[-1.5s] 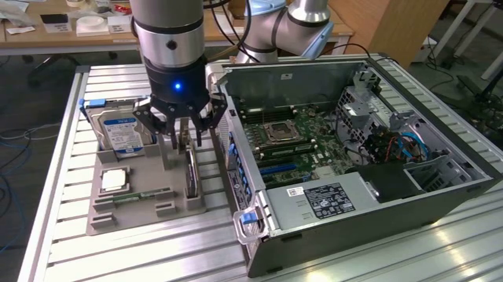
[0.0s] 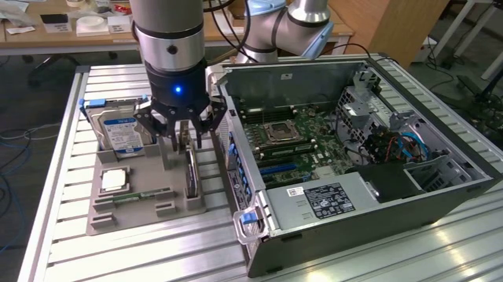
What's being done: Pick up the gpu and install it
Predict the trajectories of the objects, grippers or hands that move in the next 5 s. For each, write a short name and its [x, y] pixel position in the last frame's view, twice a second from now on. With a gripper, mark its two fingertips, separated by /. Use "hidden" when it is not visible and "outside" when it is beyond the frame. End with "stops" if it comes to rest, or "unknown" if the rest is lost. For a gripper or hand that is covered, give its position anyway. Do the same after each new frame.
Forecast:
gripper: [198, 145]/[177, 148] [198, 147]/[177, 149] [198, 147]/[177, 149] [198, 148]/[177, 150] [199, 151]/[177, 153] [199, 153]/[178, 156] [199, 154]/[178, 156] [199, 155]/[178, 157] stops

